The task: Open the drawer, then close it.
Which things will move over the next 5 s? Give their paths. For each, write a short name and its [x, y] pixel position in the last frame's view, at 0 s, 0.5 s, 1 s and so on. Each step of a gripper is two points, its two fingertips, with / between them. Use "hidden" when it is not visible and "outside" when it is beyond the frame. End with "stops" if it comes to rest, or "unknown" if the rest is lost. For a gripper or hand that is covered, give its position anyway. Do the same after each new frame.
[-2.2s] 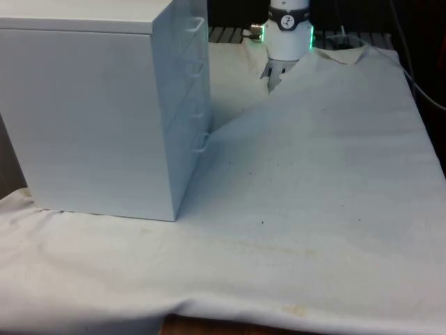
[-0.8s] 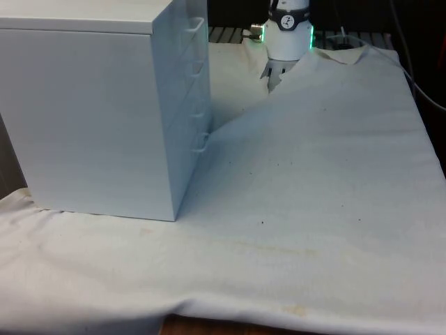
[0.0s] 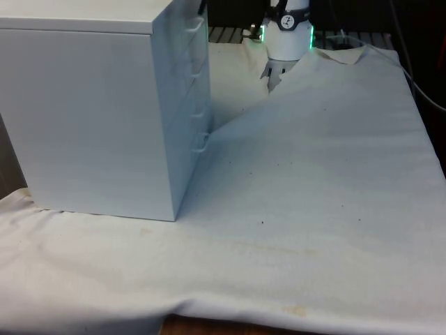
white drawer: [125, 33] [125, 33] [125, 33] [125, 33] [125, 33] [126, 33] [126, 33] [127, 33] [133, 33] [142, 31] [161, 31]
black robot gripper: [200, 13]/[256, 37] [194, 17]/[248, 43] [188, 22]/[239, 48] [191, 23]/[241, 51] [188, 22]/[237, 53] [187, 24]/[231, 55] [191, 28]/[218, 49] [194, 31]/[205, 44] [202, 31]/[206, 39] [213, 28]/[216, 34] [231, 27]/[234, 33]

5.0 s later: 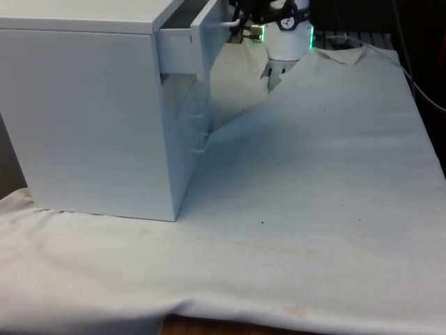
white drawer: [161, 31] [183, 33] [206, 34] [223, 36] [233, 38] [231, 42] [227, 50] [225, 56] stops
black robot gripper: [231, 27]/[234, 33] [252, 29]/[255, 36] [274, 31]/[276, 38] [291, 33]/[294, 40] [301, 34]/[307, 43] [294, 29]/[314, 49] [294, 20]/[332, 55] [307, 20]/[351, 62] [308, 29]/[351, 67] [307, 45]/[335, 67] [310, 58]/[318, 65]

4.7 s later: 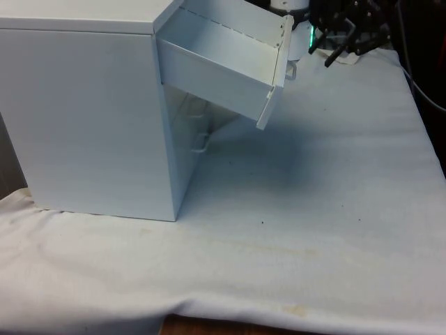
white drawer: [224, 57] [224, 57] [224, 57] [224, 57] [217, 50] [208, 46] [194, 42] [175, 39] [156, 37] [139, 35] [127, 34]
black robot gripper: [310, 52]/[327, 65] [309, 61]/[313, 66] [298, 59]/[302, 63] [287, 57]/[291, 61] [278, 45]/[282, 50] [268, 37]/[271, 42] [253, 30]/[256, 35] [234, 23]/[237, 27] [215, 17]/[219, 22] [198, 15]/[202, 20] [185, 11]/[189, 16]

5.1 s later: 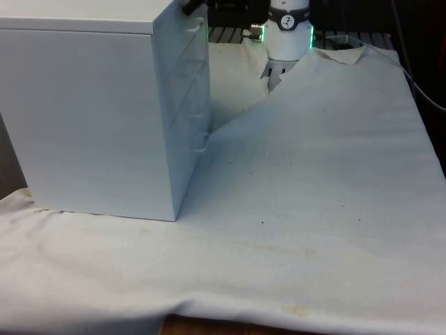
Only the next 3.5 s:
black robot gripper: [184, 10]/[187, 15] [201, 6]/[205, 11] [233, 4]/[236, 9] [255, 14]/[258, 18] [277, 24]/[281, 28] [294, 31]/[298, 35] [291, 28]/[302, 37] [286, 25]/[307, 40]

